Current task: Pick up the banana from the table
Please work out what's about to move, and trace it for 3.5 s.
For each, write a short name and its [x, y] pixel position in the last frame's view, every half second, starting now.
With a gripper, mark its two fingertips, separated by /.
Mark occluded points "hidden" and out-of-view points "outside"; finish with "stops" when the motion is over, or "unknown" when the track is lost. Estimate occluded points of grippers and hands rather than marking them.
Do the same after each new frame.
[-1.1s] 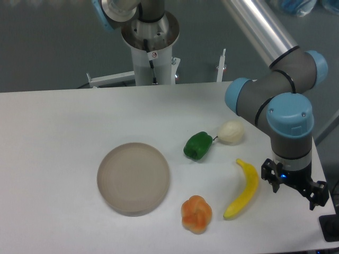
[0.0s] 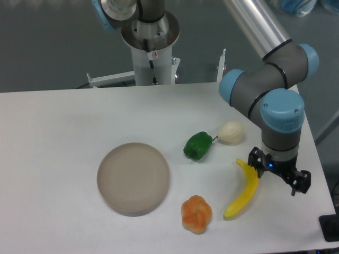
yellow banana: [245, 190] [245, 190] [245, 190] [245, 190] [245, 190] [242, 190] [239, 189] [235, 188]
black robot gripper: [259, 178]/[293, 195] [249, 179]/[281, 195] [241, 180]/[270, 194] [242, 185]/[262, 194] [243, 189]/[255, 194] [241, 186]/[254, 192] [239, 182]/[252, 189] [237, 179]/[251, 186]

